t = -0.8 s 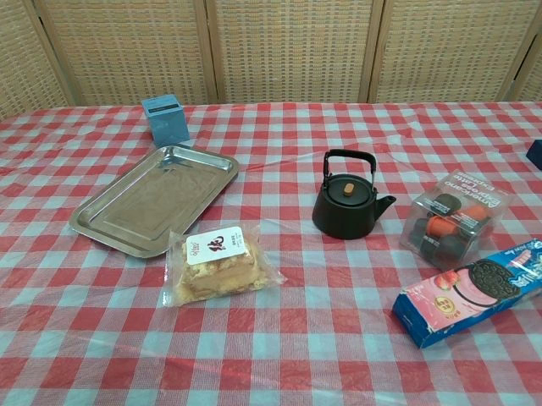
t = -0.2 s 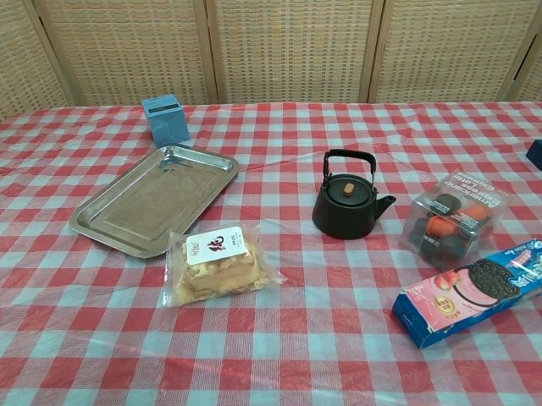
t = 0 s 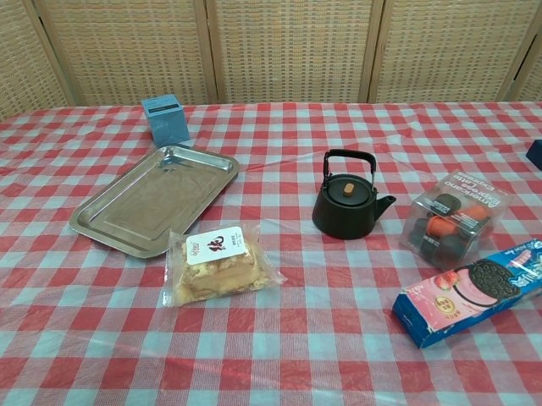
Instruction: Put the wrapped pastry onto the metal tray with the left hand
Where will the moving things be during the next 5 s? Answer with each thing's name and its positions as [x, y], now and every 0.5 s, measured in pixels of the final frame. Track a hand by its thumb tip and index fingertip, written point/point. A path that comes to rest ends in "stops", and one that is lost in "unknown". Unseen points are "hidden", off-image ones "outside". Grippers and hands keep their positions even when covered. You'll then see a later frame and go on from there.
wrapped pastry with white label: [220, 266] [220, 266] [220, 266] [220, 266] [222, 267] [203, 219] [181, 176] [153, 161] [148, 167] [155, 186] [155, 186]
left robot hand: outside [0, 216]/[18, 110] [75, 243]/[158, 148] [148, 277]/[239, 202] [179, 282]/[269, 221] [163, 236]/[237, 183] [145, 194]/[204, 149] [124, 175]/[171, 132] [130, 179]/[163, 135] [130, 199]/[164, 137] [114, 173]/[150, 96]

